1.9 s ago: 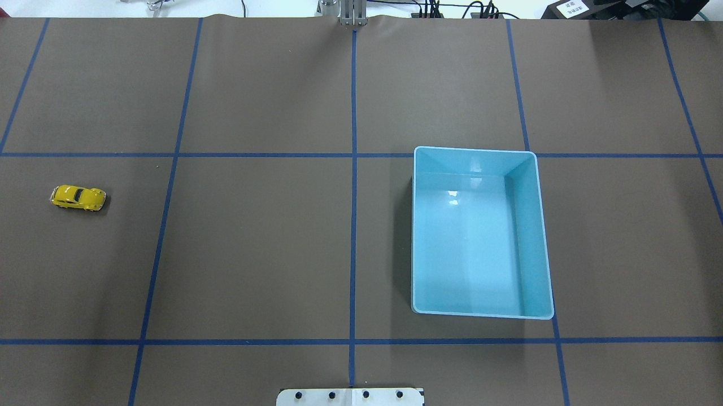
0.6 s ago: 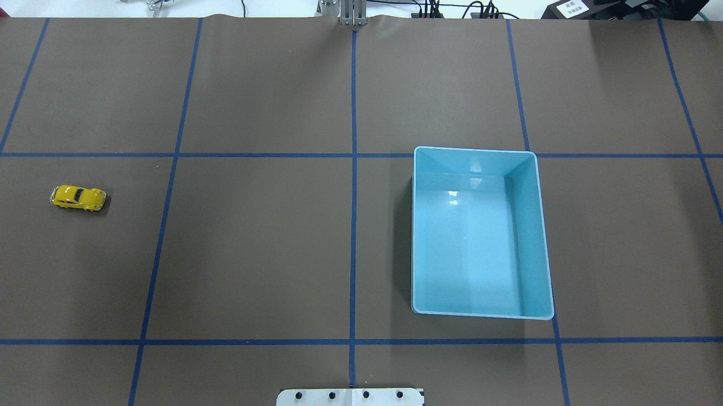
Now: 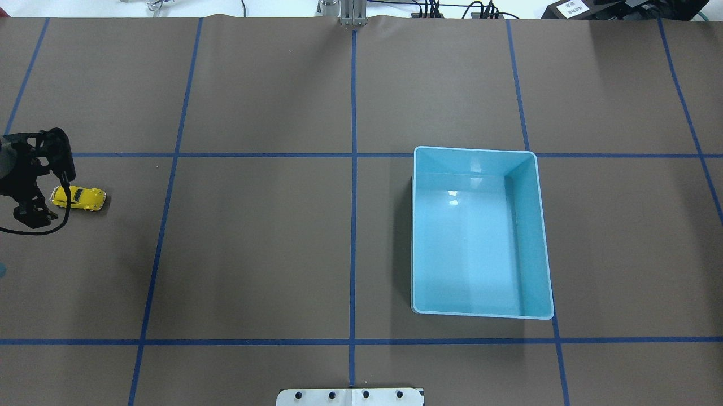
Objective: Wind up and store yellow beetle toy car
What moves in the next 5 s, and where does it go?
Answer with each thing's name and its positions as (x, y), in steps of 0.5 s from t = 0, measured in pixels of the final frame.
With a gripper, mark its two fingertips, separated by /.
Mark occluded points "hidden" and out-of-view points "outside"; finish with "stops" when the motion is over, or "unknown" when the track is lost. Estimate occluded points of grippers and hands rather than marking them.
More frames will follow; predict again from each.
yellow beetle toy car: (78, 198) (78, 198) (78, 198) (78, 198) (78, 198) (83, 195) (91, 193) (120, 190) (153, 187) (191, 198) (189, 198)
robot's left gripper: (49, 175)/(54, 217) (88, 164)/(73, 202) (97, 167)/(80, 203) (91, 175)/(74, 211) (91, 184)/(77, 214) (100, 187)/(90, 207) (113, 182)/(104, 202) (144, 176)/(136, 196) (184, 181)/(179, 201) (210, 187)/(203, 207) (208, 187)/(200, 207)

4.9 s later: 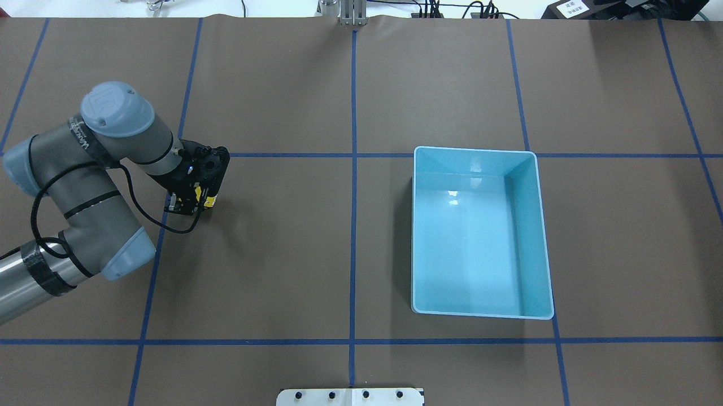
yellow beetle toy car: (190, 198) (186, 198) (183, 200) (177, 202) (170, 205) (164, 206) (161, 206) (152, 206) (142, 206) (134, 205) (128, 206)
robot's left gripper: (209, 187)/(201, 208) (205, 187)/(198, 207) (202, 188)/(194, 208) (196, 191)/(188, 212) (188, 195)/(180, 215) (182, 197)/(173, 216) (179, 196)/(169, 216) (171, 197)/(161, 217) (161, 198)/(152, 218) (153, 196)/(143, 216) (148, 197)/(137, 217)

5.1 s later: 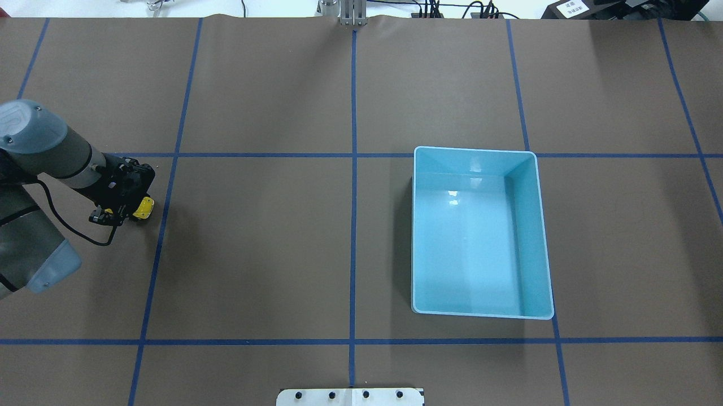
yellow beetle toy car: (127, 206) (125, 205) (120, 203) (115, 204) (107, 206) (102, 206) (160, 216) (292, 245) (369, 264) stops
robot's left gripper: (146, 198)/(136, 217) (143, 197)/(133, 217) (138, 194)/(127, 214) (133, 196)/(122, 216) (127, 198)/(115, 218) (121, 197)/(110, 216) (115, 183)/(97, 216) (103, 171)/(86, 208) (68, 154)/(61, 192) outside outside

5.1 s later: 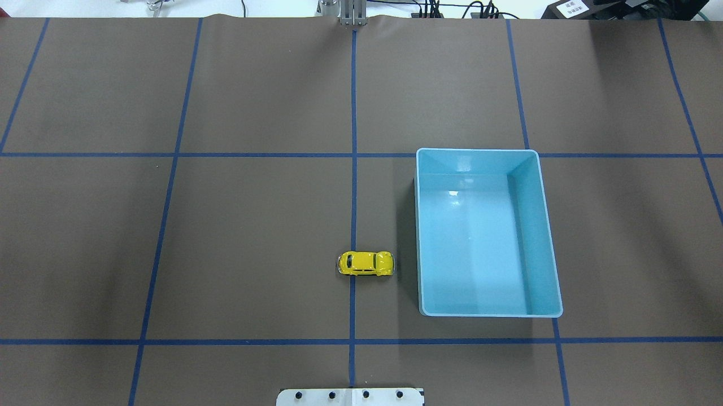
robot's right gripper: outside (715, 149)/outside (590, 151)/(617, 106) (477, 173)/(489, 123) (406, 232)/(413, 180) (373, 264)/(377, 215) (371, 273)/(374, 228) (368, 272)/(371, 229) (363, 274)/(366, 231) (363, 283)/(365, 242) (361, 275)/(363, 254)

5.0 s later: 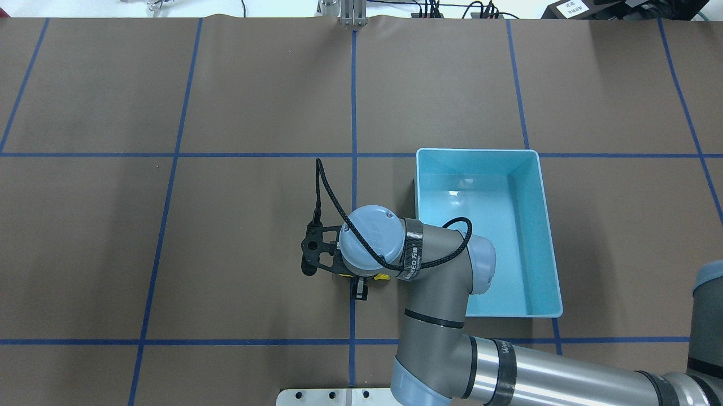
yellow beetle toy car: (365, 267) (364, 250) (409, 227) (452, 219) (467, 232) (470, 246) (468, 252) stops
robot's right gripper: (361, 275)/(363, 254) (349, 267)/(352, 245) (401, 232)/(403, 206) (455, 231)/(454, 207) (464, 240)/(462, 218) (469, 254)/(467, 233) (465, 268)/(463, 240) (468, 251)/(467, 205) (528, 189)/(538, 141) (673, 83)/(715, 49) outside

